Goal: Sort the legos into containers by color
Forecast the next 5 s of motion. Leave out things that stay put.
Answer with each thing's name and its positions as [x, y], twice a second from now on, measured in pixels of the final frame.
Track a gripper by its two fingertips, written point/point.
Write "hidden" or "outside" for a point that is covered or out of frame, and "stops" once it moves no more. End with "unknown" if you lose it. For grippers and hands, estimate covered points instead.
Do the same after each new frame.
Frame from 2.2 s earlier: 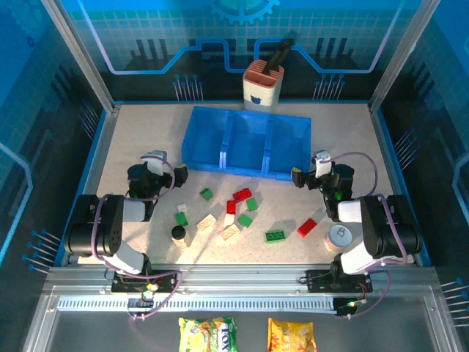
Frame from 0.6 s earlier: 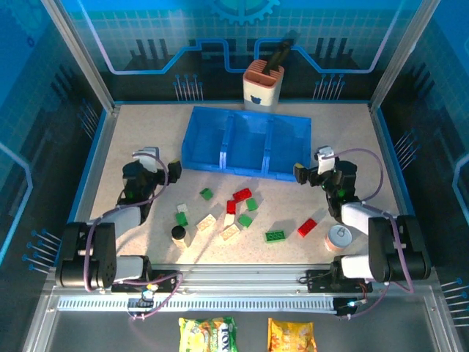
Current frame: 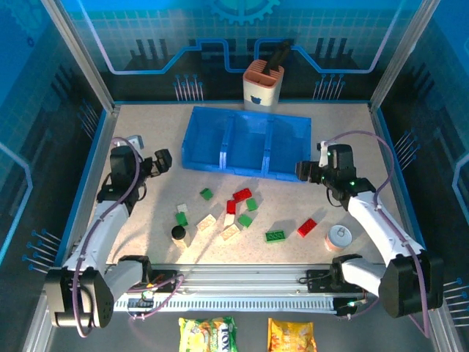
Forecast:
long red lego brick: [307, 227] [307, 227] [307, 227] [307, 227] [307, 227] [307, 227] [307, 227] [306, 225] [299, 203] [295, 180] [292, 160]
robot's left gripper: [141, 161]/[165, 153] [145, 165]/[170, 159] [149, 166]/[173, 162] stops
robot's right gripper: [301, 166]/[323, 166] [297, 197]/[320, 203] [301, 219]/[318, 228] [293, 221]/[309, 230] [296, 220]/[311, 230] [301, 224]/[314, 234] [303, 223]/[311, 229] [302, 222]/[309, 225] [294, 199]/[302, 202] [282, 168]/[291, 169] [288, 162]/[297, 161]

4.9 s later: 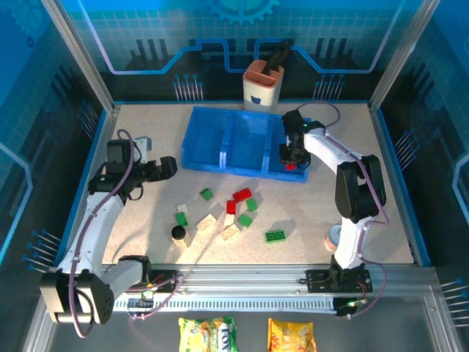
long red lego brick: [291, 162] [295, 154] [291, 153] [289, 153] hidden hidden hidden [289, 153] stops
robot's right gripper: [285, 162]/[294, 162] [290, 155]/[298, 154] [285, 154]/[294, 153] [283, 153]/[293, 152] [284, 149]/[295, 148] [278, 162]/[291, 161] [274, 198]/[287, 196] [269, 227]/[286, 224] [263, 235]/[287, 232] [267, 240]/[288, 237] [269, 239]/[287, 237]

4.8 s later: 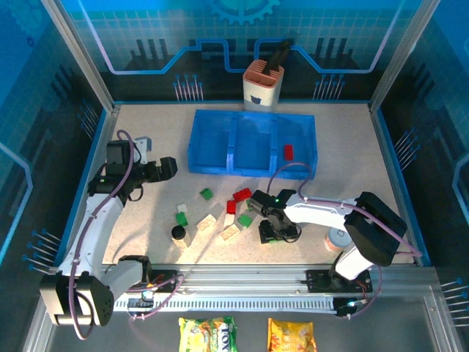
long green lego brick: [275, 236] [274, 233] [266, 215] [254, 184] [248, 156] [252, 149] [254, 153] stops
robot's left gripper: [148, 168]/[173, 165] [148, 169]/[173, 165] [148, 169]/[173, 165] [148, 168]/[173, 165] [148, 168]/[172, 164] [147, 168]/[172, 164] [146, 168]/[171, 164] [146, 168]/[171, 164] [146, 168]/[171, 164] [146, 168]/[171, 164] [158, 170]/[183, 168]
robot's right gripper: [268, 239]/[287, 237] [271, 239]/[288, 237] [259, 221]/[277, 219] [247, 187]/[264, 187] [240, 158]/[256, 159] [245, 150]/[259, 151] [245, 155]/[259, 155] [245, 156]/[260, 156] [245, 156]/[261, 156] [244, 156]/[261, 156] [243, 146]/[262, 145]

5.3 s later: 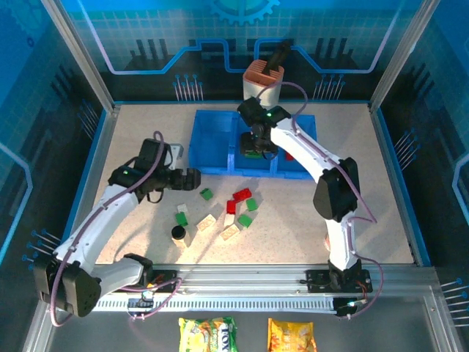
small white lego brick: [182, 208] [182, 208] [182, 208] [182, 208] [183, 208] [183, 208] [183, 199] [183, 190] [190, 172] [199, 152] [211, 144]
robot's left gripper: [172, 176]/[197, 178] [187, 192]/[208, 199] [176, 208]/[197, 208] [171, 214]/[189, 209] [172, 217]/[189, 211] [176, 214]/[188, 210] [177, 211]/[186, 209] [178, 197]/[186, 195] [183, 173]/[190, 171] [195, 154]/[203, 154] [208, 144]/[215, 144]
robot's right gripper: [247, 151]/[266, 150] [267, 156]/[286, 157] [273, 161]/[293, 163] [273, 162]/[292, 164] [274, 161]/[293, 164] [275, 161]/[293, 163] [276, 160]/[294, 163] [280, 163]/[299, 165] [289, 165]/[309, 168] [294, 168]/[315, 170] [296, 170]/[317, 172]

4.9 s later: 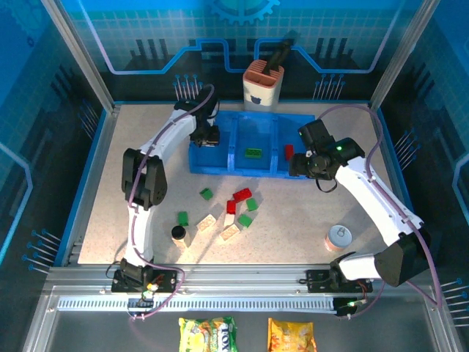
small white lego brick: [210, 143] [214, 149] stops
robot's left gripper: [206, 144]/[214, 144] [212, 149]/[219, 150] [211, 152]/[219, 153] [210, 152]/[219, 153] [208, 145]/[219, 146] [199, 149]/[211, 150] [172, 161]/[184, 159] [163, 171]/[175, 168] [162, 168]/[174, 165] stops
robot's right gripper: [295, 170]/[316, 171] [296, 170]/[317, 172] [297, 170]/[317, 172] [297, 168]/[318, 170] [291, 169]/[312, 170] [275, 177]/[295, 176] [257, 188]/[276, 184] [248, 195]/[266, 191] [243, 201]/[260, 197] [245, 207]/[260, 203] [247, 208]/[259, 205]

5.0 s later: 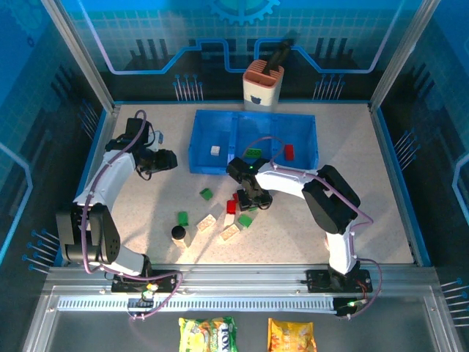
small green lego brick: [251, 205] [251, 205] [251, 202] [251, 187] [251, 161] [251, 148] [253, 144] stops
robot's right gripper: [247, 208]/[259, 205] [248, 208]/[258, 206] [251, 208]/[260, 206] [246, 191]/[256, 189] [246, 162]/[256, 162] [248, 151]/[257, 151] [249, 145]/[257, 145] [250, 148]/[259, 149] [249, 148]/[259, 149] [249, 139]/[260, 140] [245, 147]/[256, 147]

